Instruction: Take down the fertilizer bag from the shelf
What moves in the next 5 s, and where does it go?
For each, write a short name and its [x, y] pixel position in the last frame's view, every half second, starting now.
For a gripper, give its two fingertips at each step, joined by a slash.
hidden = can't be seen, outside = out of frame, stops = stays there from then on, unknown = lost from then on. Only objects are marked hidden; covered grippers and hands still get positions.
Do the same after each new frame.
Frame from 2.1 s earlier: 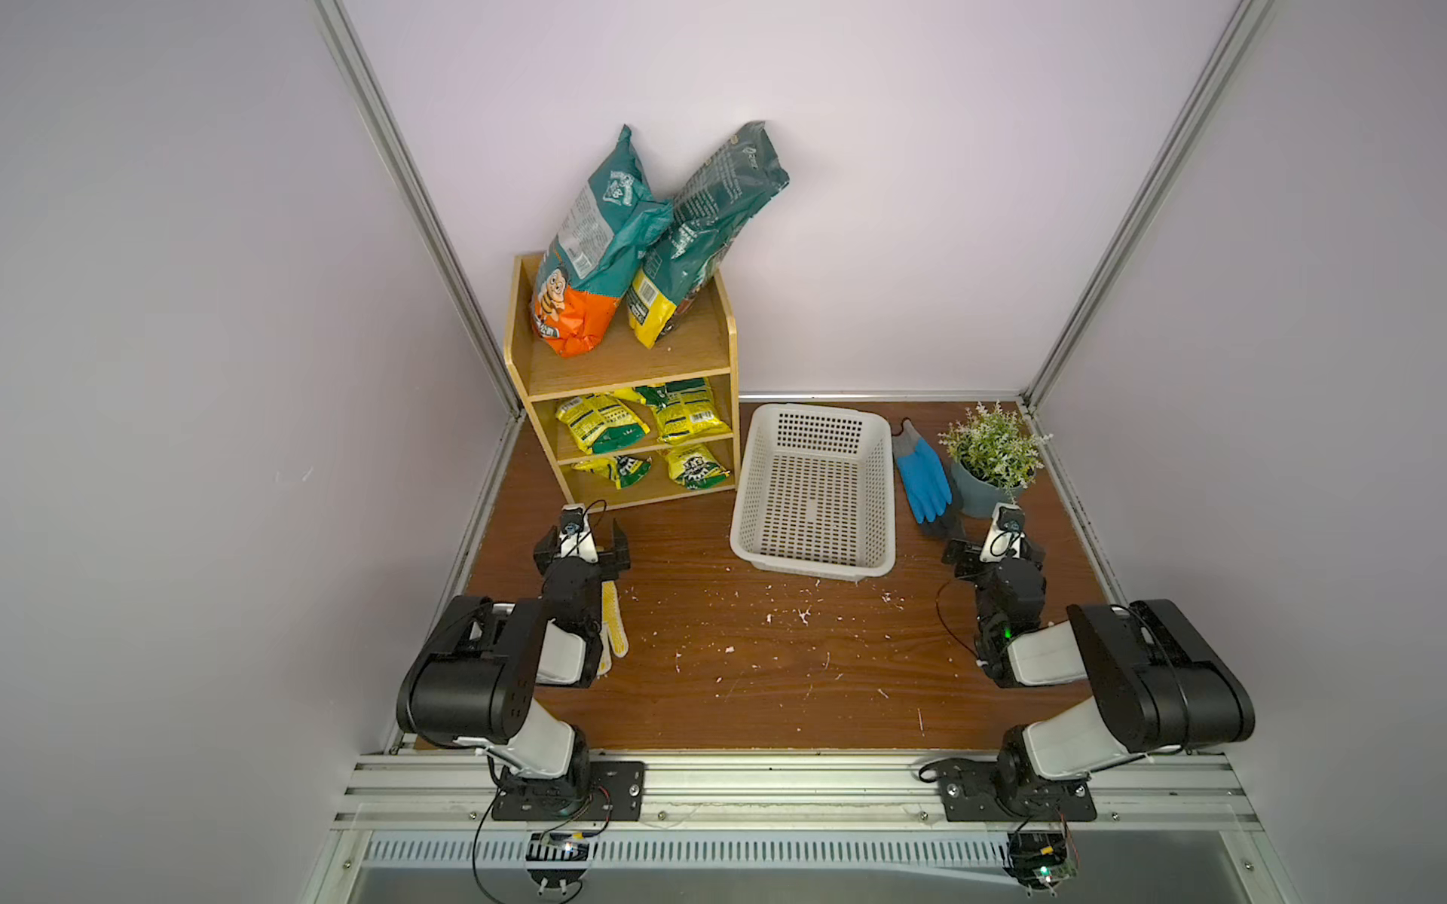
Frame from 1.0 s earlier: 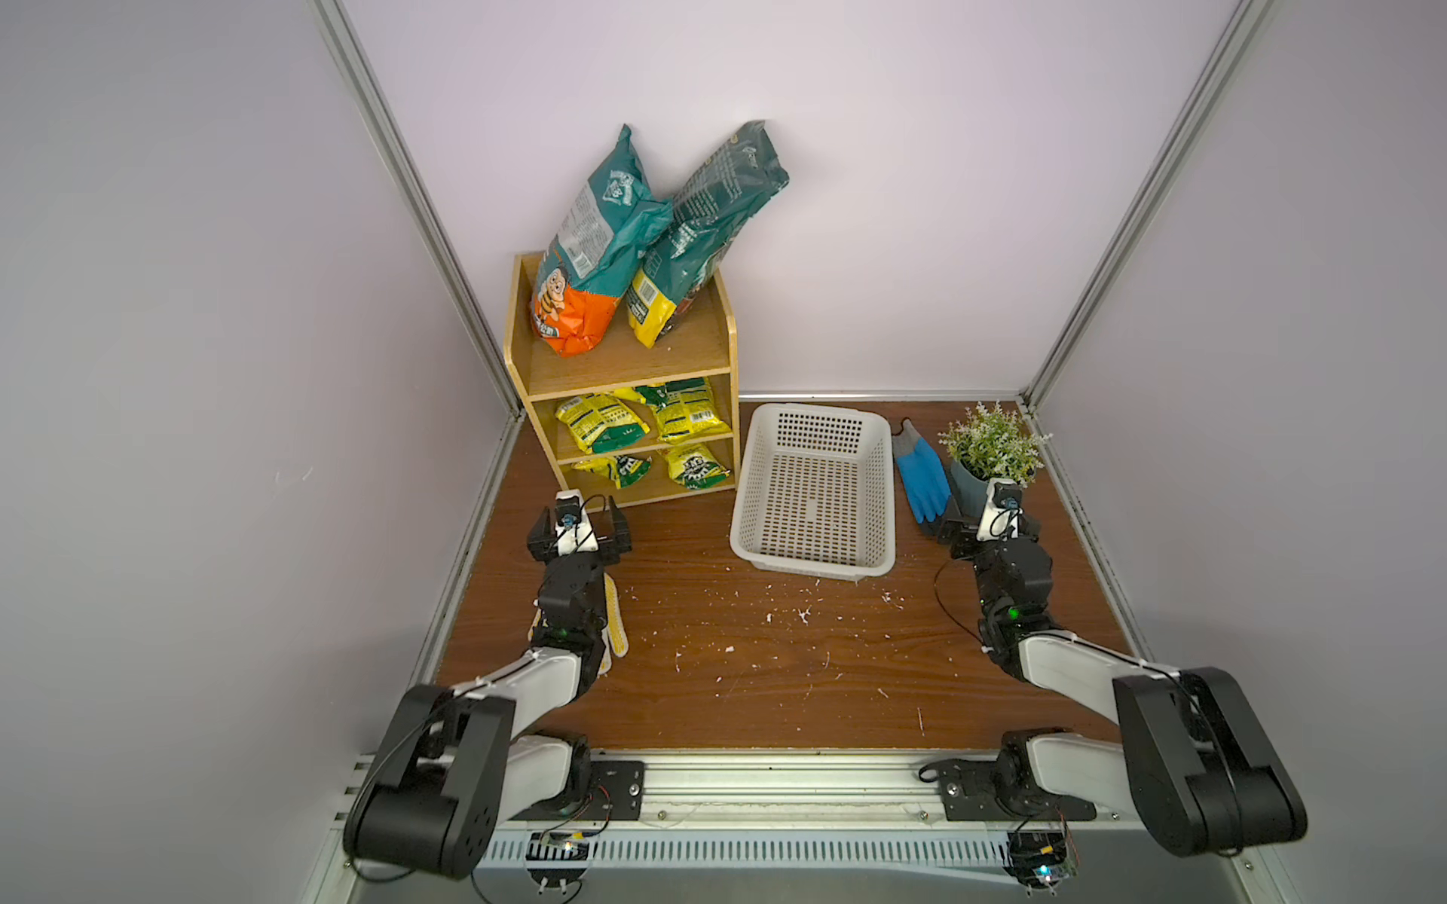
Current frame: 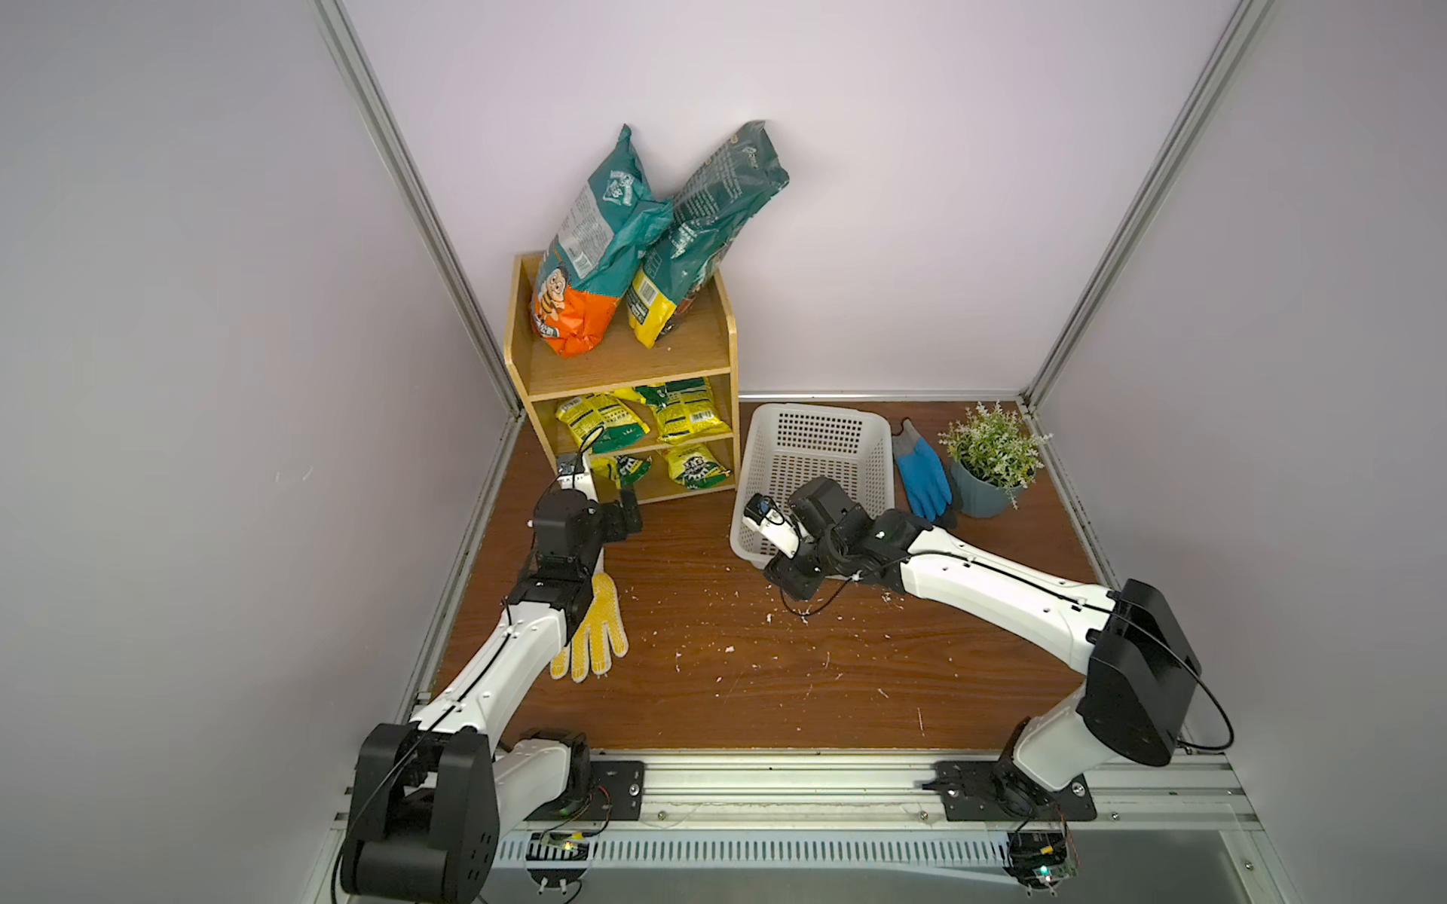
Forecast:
white plastic basket: [814, 490] [812, 493] [801, 511] [781, 532] stops
robot's left gripper: [573, 492]/[631, 485] [571, 491]/[628, 482] [572, 490]/[629, 482] [571, 491]/[628, 482] [580, 492]/[636, 484] [588, 490]/[642, 482] [587, 488]/[641, 480] [584, 487]/[640, 479] [528, 490]/[590, 474] [512, 431]/[568, 419] [508, 421]/[542, 414]
robot's right gripper: [767, 571]/[785, 545] [772, 562]/[782, 548] [735, 554]/[742, 546] [673, 583]/[692, 564] [644, 359]/[697, 332] [694, 290]/[741, 283] [704, 251]/[734, 251] [721, 250]/[722, 250] [712, 248]/[726, 245] [745, 376]/[796, 349] [787, 411]/[843, 384]

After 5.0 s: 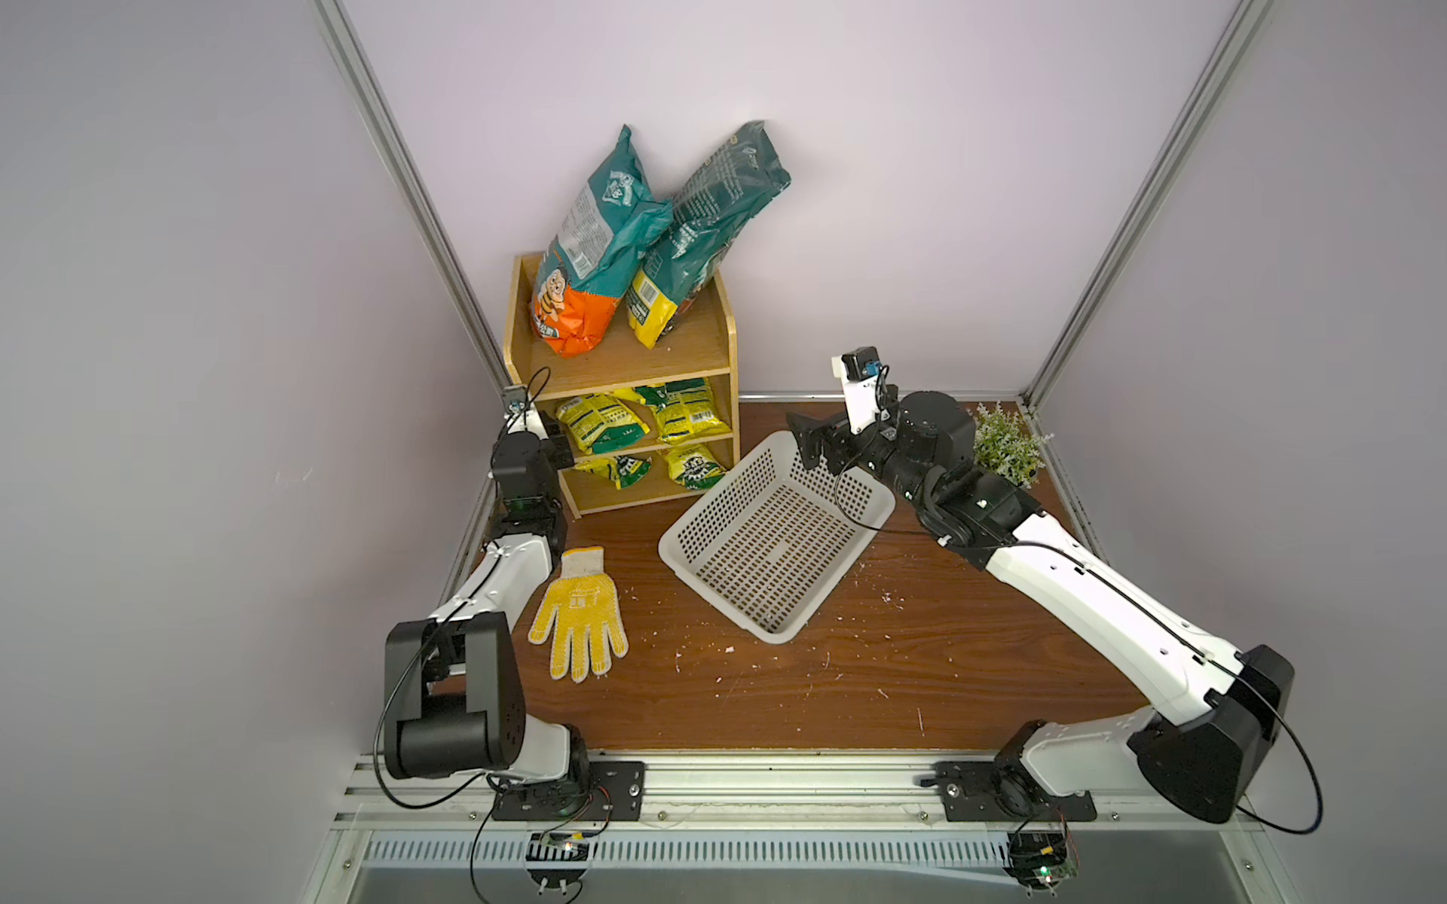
large green and yellow bag: [705, 231] [696, 240] [687, 249] [687, 249] [687, 249] [687, 249] [687, 249] [687, 249] [687, 250] [687, 256] [695, 269]
large teal and orange bag: [597, 251] [584, 269] [572, 285] [572, 285] [572, 285] [572, 285] [572, 285] [572, 285] [572, 285] [573, 289] [576, 297]
wooden shelf: [626, 377] [619, 392] [613, 405] stops
small yellow and green packet: [685, 409] [684, 427] [683, 443] stops
small yellow and green packet: [638, 398] [633, 418] [629, 436] stops
small yellow and green packet: [601, 423] [598, 447] [595, 468] stops
robot's left gripper: [516, 418]/[542, 413] [537, 439]/[545, 438] [502, 482]/[568, 464] [512, 516]/[576, 495] [536, 521]/[594, 502] [563, 508]/[617, 496] [604, 506]/[662, 506] [627, 508]/[685, 511] stops
robot's right gripper: [788, 414]/[844, 386] [780, 456]/[830, 425] [735, 600]/[769, 556] [712, 645]/[741, 603] [663, 637]/[691, 596] [661, 414]/[710, 377] [685, 290]/[738, 276] [671, 277]/[715, 267] [694, 261]/[695, 261] [698, 271]/[699, 271] [680, 315]/[726, 290]

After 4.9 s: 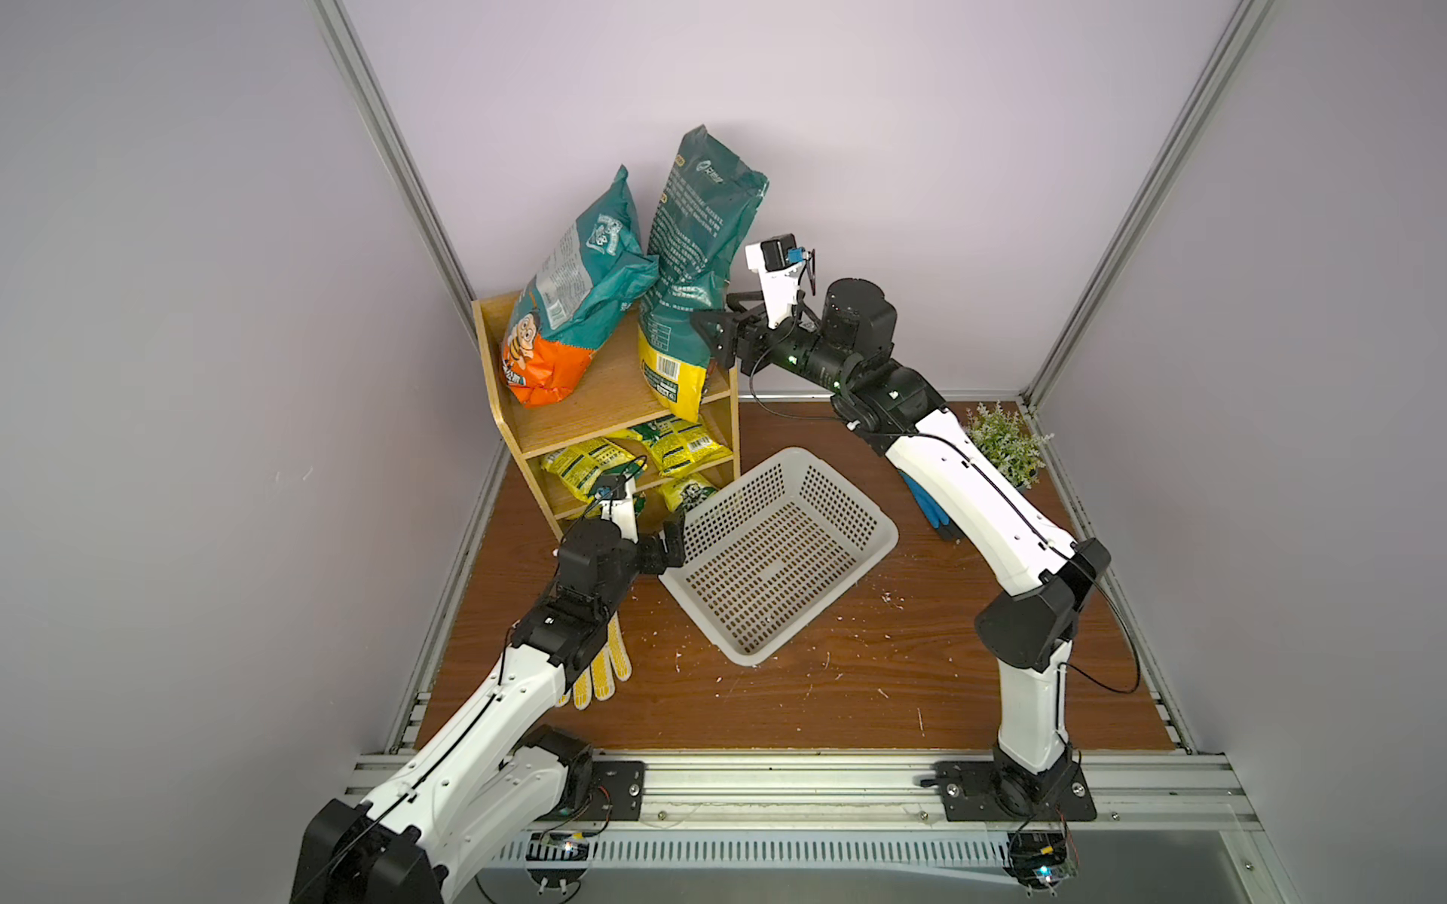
large green and yellow bag: [694, 267] [697, 275] [699, 283] [710, 296] [789, 344] [839, 445] [820, 450] [841, 486] [857, 479] stops
large teal and orange bag: [576, 296] [576, 299] [576, 303] [579, 312] [619, 341] stops
robot's right gripper: [692, 316]/[726, 296] [683, 257]/[732, 240] [704, 245]/[706, 245] [731, 259]/[733, 258] [804, 305]/[806, 303] [845, 409]/[846, 409] [824, 435]/[825, 435] [856, 468]/[857, 468] [861, 477]/[896, 450] [897, 410]/[947, 404] [839, 348]/[882, 342]

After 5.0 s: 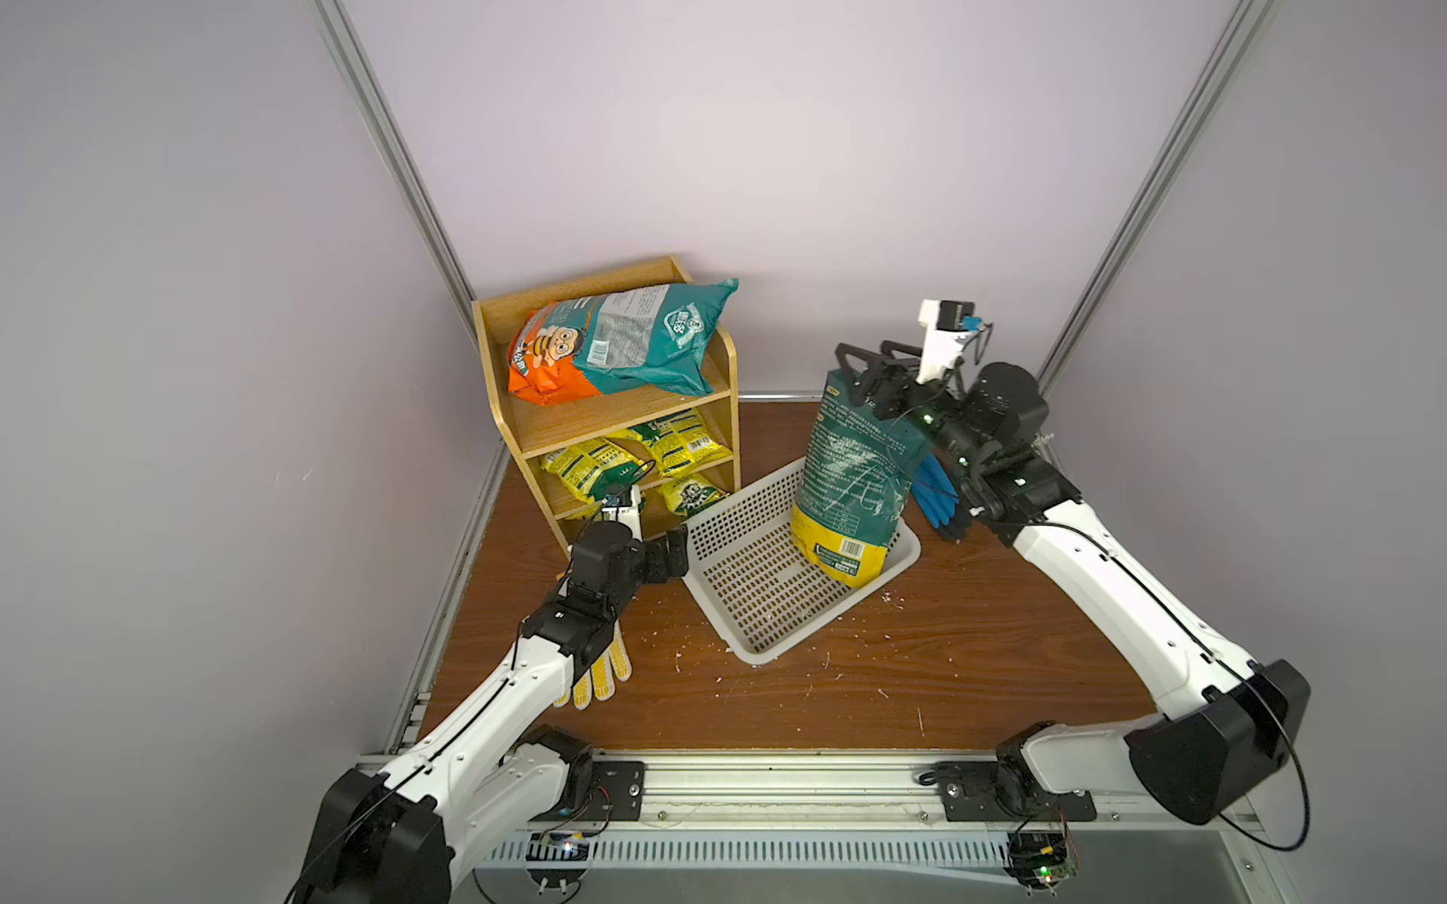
large teal and orange bag: [619, 341] [619, 341] [612, 339] [636, 338] [707, 343] [757, 419] [791, 496] [777, 500] [780, 509] [784, 517] [793, 522]
robot's left gripper: [631, 528]/[687, 527] [622, 524]/[680, 525] [619, 526]/[677, 529] [619, 526]/[677, 529] [618, 526]/[676, 528] [618, 526]/[676, 529] [618, 527]/[676, 530] [617, 530]/[675, 533] [633, 534]/[688, 535] [647, 545]/[700, 540] [656, 553]/[707, 547]
robot's right gripper: [839, 348]/[882, 342] [687, 387]/[722, 374] [650, 356]/[660, 354] [659, 336]/[659, 335] [737, 284]/[737, 283] [786, 390]/[786, 389] [791, 435]/[791, 434] [769, 474]/[770, 473] [816, 478]/[854, 446] [835, 463]/[876, 449] [815, 500]/[817, 499]

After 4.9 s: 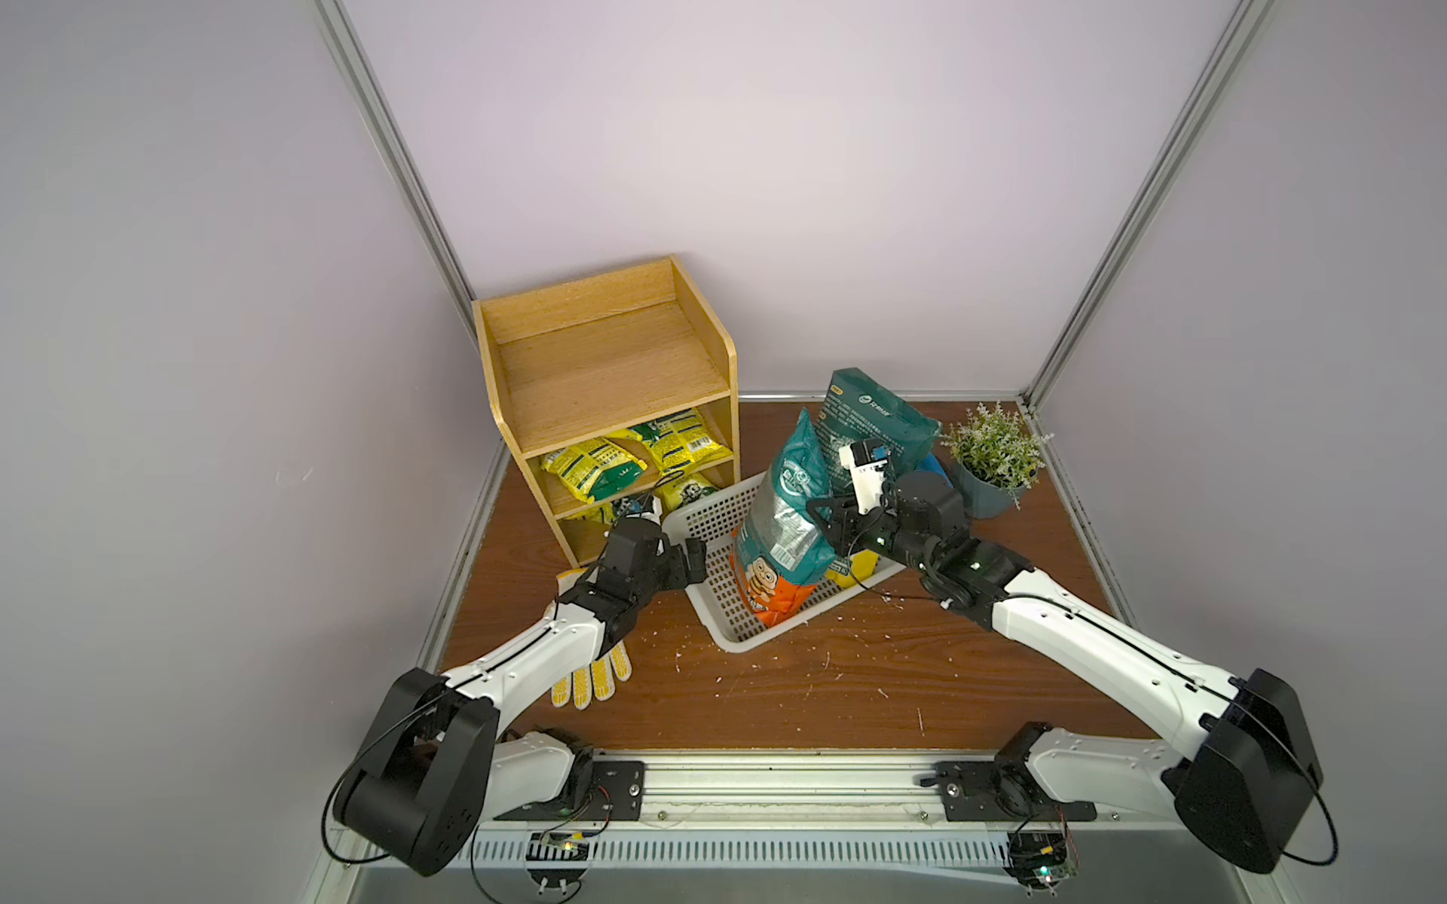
large teal and orange bag: [789, 522] [809, 520] [821, 520] stops
small yellow and green packet: [683, 443] [683, 443] [683, 443] [683, 443] [683, 443] [683, 443] [695, 443] [717, 456] [728, 475] [737, 496] [744, 512]
robot's left gripper: [654, 552]/[706, 545] [660, 546]/[711, 539] [651, 534]/[705, 528] [614, 532]/[671, 527] [600, 535]/[657, 530] stops
robot's right gripper: [808, 503]/[818, 499] [841, 485]/[842, 484] [837, 481]/[875, 458] [736, 475]/[764, 463] [684, 468]/[706, 471] [696, 449]/[707, 453] [718, 457]/[718, 457] [739, 452]/[740, 452] [768, 486]/[769, 486] [756, 510]/[757, 510] [735, 472]/[768, 469]

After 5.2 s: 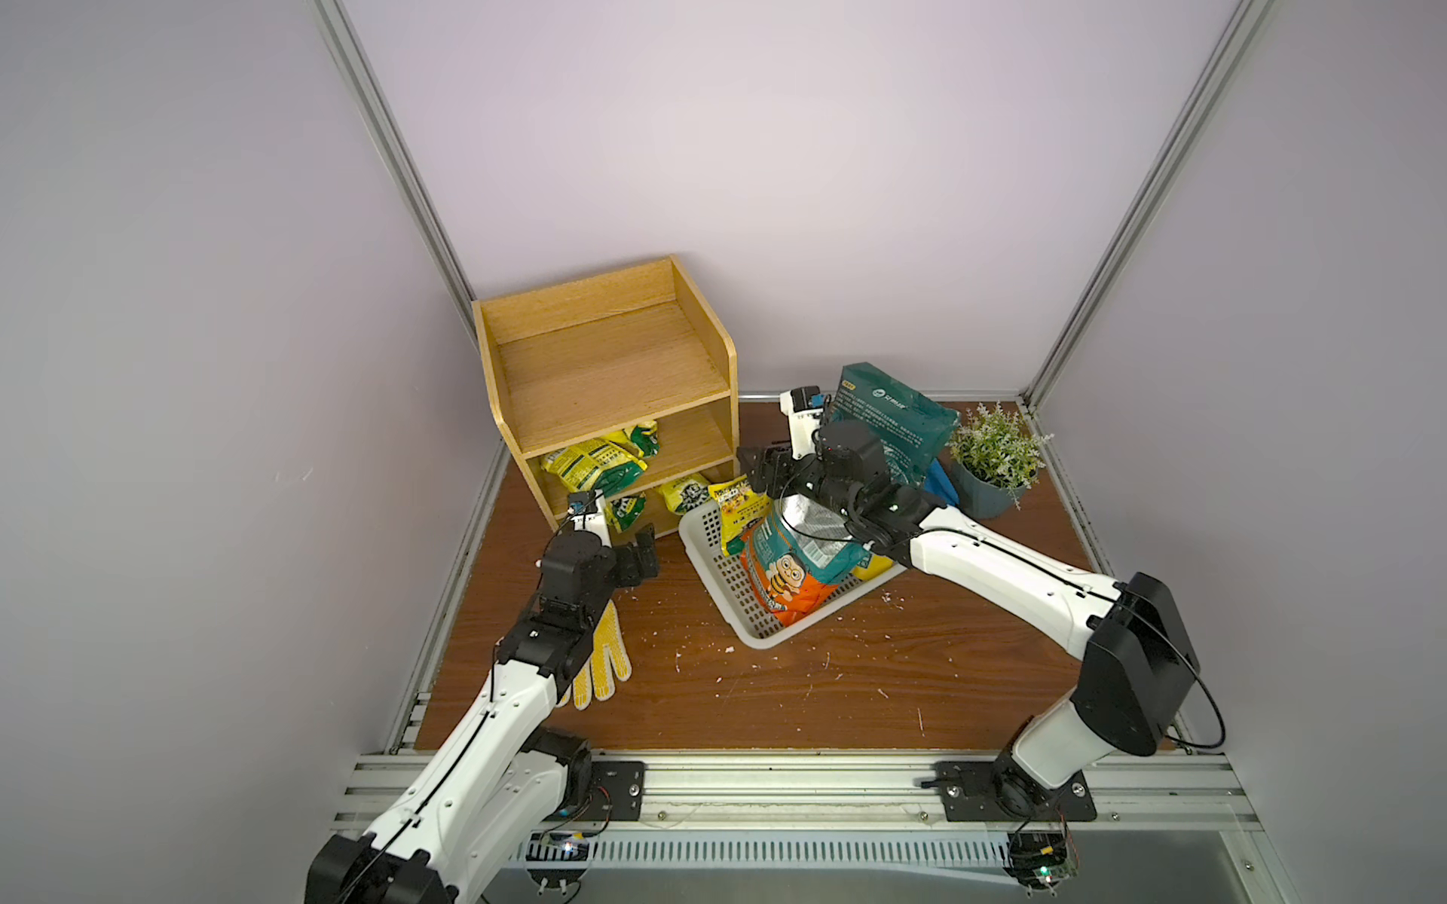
small yellow and green packet: [629, 436] [629, 436] [629, 436] [629, 436] [633, 437] [660, 448] [695, 478] [710, 515] [724, 552] [730, 567] [730, 567]
robot's left gripper: [593, 533]/[651, 526] [593, 555]/[648, 543] [590, 555]/[645, 540] [587, 553]/[641, 537] [585, 552]/[639, 536] [586, 554]/[639, 538] [586, 556]/[640, 540] [602, 551]/[655, 538] [599, 534]/[654, 525] [600, 552]/[652, 537] [593, 591]/[636, 565]
robot's right gripper: [736, 452]/[770, 444] [660, 503]/[689, 486] [648, 484]/[676, 468] [622, 455]/[651, 439] [643, 444]/[644, 443] [672, 426]/[674, 426] [717, 449]/[718, 448] [733, 501]/[733, 500] [739, 532]/[740, 532] [723, 533]/[740, 513] [646, 485]/[674, 462]

